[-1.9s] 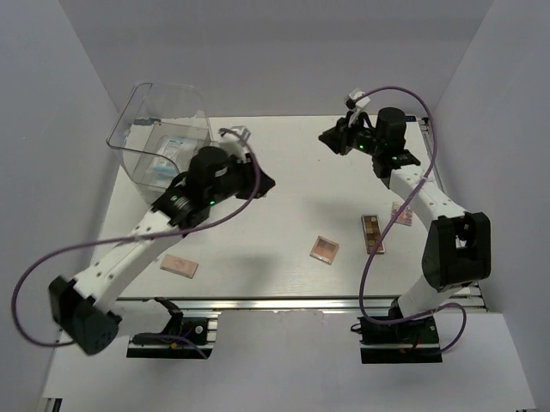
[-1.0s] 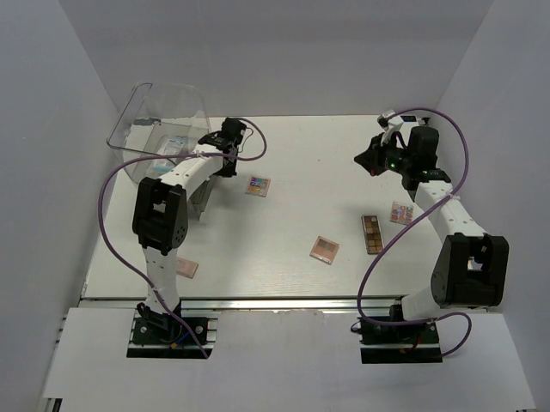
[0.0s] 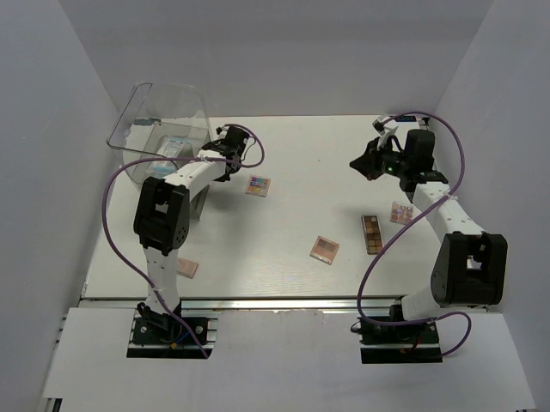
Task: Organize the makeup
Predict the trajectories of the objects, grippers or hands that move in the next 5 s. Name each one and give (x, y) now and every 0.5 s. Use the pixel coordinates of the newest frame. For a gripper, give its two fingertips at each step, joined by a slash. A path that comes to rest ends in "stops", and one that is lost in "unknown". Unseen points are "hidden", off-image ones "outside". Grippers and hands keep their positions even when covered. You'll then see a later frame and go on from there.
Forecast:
clear organizer drawer: (187, 184) (187, 184) (187, 184) (187, 184) (187, 184) (187, 184) (204, 186) (216, 187) stops
robot's left gripper: (205, 177)/(209, 178) (208, 178)/(213, 179) (210, 160)/(217, 159) (188, 183)/(206, 178) (185, 189)/(202, 180) (185, 199)/(201, 189) (186, 227)/(203, 211) (182, 269)/(203, 248) (175, 276)/(194, 255) (172, 271)/(189, 253) (174, 265)/(184, 254)
robot's right gripper: (349, 164)/(349, 164) (342, 168)/(342, 168) (276, 180)/(278, 179) (214, 191)/(222, 193) (203, 182)/(208, 183) (203, 182)/(205, 183) (216, 185)/(217, 186) (232, 189)/(238, 190) (259, 183)/(266, 176) (302, 168)/(311, 162) (317, 155)/(328, 148)

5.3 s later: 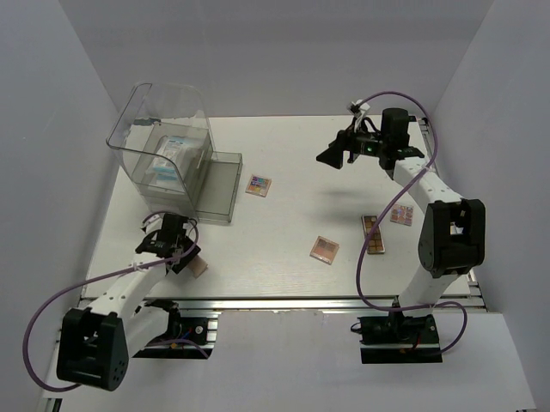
pink rectangular palette: (192, 262) (222, 255) (229, 203) (222, 179) stops
long brown eyeshadow palette: (373, 234) (373, 234) (373, 234) (373, 234) (373, 234) (373, 234) (373, 234) (370, 229) (319, 181) (242, 160) (228, 170)
robot's left gripper: (183, 262)/(194, 252) (223, 257)/(238, 253) (224, 181)/(239, 181) (210, 172)/(224, 175) (209, 167)/(232, 171) (212, 151)/(242, 149) (211, 154)/(239, 150) (207, 156)/(236, 150) (209, 152)/(238, 146) (209, 141)/(237, 133) (201, 146)/(229, 137)
robot's right gripper: (317, 157)/(328, 146) (323, 163)/(323, 163) (327, 167)/(327, 167) (327, 183)/(339, 165) (338, 196)/(353, 179) (363, 232)/(386, 223) (364, 239)/(382, 233) (363, 237)/(378, 232) (321, 184)/(333, 177) (232, 160)/(243, 157) (214, 173)/(226, 173)

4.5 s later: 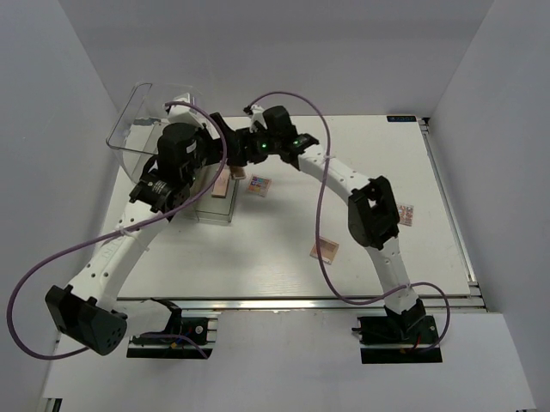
long brown eyeshadow palette: (235, 160) (227, 171) (220, 182) stops
small multicolor eyeshadow palette: (258, 185) (258, 185) (258, 185) (258, 185) (258, 185) (258, 185) (258, 185) (258, 186) (257, 186) (251, 175) (233, 174)
robot's left gripper: (208, 141)/(237, 134) (200, 147)/(229, 138) (203, 154)/(230, 144) (217, 160)/(241, 150) (238, 167)/(262, 161) (248, 175)/(273, 175) (250, 176)/(273, 183) (249, 177)/(271, 184) (250, 182)/(269, 187) (244, 163)/(266, 167) (215, 168)/(237, 170)
robot's right gripper: (228, 162)/(239, 159) (213, 174)/(227, 173) (220, 173)/(234, 165) (303, 159)/(316, 141) (329, 178)/(342, 167) (332, 187)/(347, 177) (333, 190)/(348, 181) stops

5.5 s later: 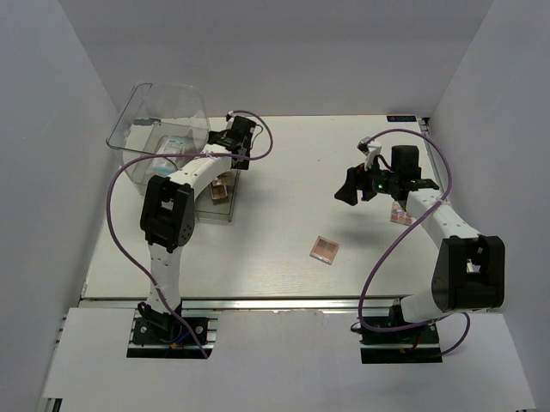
square peach blush palette: (324, 250) (324, 250) (324, 250) (324, 250) (321, 248) (303, 237) (230, 195) (217, 192) (221, 205) stops
robot's left gripper: (210, 161)/(234, 164) (234, 161)/(235, 161) (233, 174)/(249, 172) (219, 188)/(236, 184) (213, 190)/(230, 186) (209, 179)/(228, 174) (195, 157)/(215, 152) (189, 164)/(210, 158) (195, 165)/(215, 158) (205, 172)/(225, 166) (216, 169)/(234, 164)
robot's right gripper: (335, 195)/(349, 186) (337, 209)/(342, 198) (324, 267)/(332, 245) (317, 248)/(332, 230) (317, 260)/(330, 242) (305, 251)/(314, 234) (219, 204)/(226, 187) (210, 194)/(220, 178) (221, 204)/(231, 184) (345, 196)/(366, 191) (390, 221)/(414, 225)

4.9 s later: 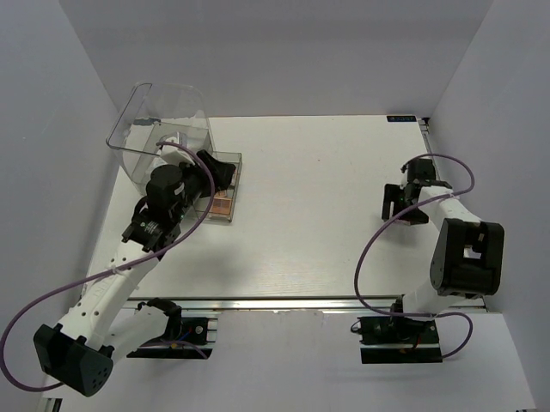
clear organizer drawer: (217, 187) (217, 187) (217, 187) (217, 187) (217, 187) (217, 187) (217, 187) (215, 187) (201, 185) (190, 184) (187, 184)
square peach blush palette: (221, 206) (221, 206) (221, 206) (221, 206) (221, 206) (221, 206) (221, 206) (218, 205) (204, 204) hidden (190, 204)
pink glitter eyeshadow palette: (401, 214) (401, 212) (372, 204) (260, 185) (223, 184) (220, 190) hidden hidden hidden hidden hidden
robot's left gripper: (215, 170)/(233, 165) (215, 169)/(233, 164) (213, 169)/(232, 164) (197, 161)/(218, 156) (189, 168)/(209, 162) (201, 166)/(217, 162) (260, 176)/(261, 176) (257, 191)/(258, 191) (220, 188)/(243, 189) (205, 186)/(229, 187) (216, 183)/(242, 185)
robot's right gripper: (385, 220)/(410, 223) (391, 211)/(414, 214) (375, 206)/(394, 206) (247, 189)/(257, 175) (212, 185)/(222, 170) (218, 188)/(229, 170) (323, 147)/(323, 147) (329, 175)/(329, 175) (331, 174)/(331, 174) (332, 174)/(332, 174) (326, 183)/(342, 173)

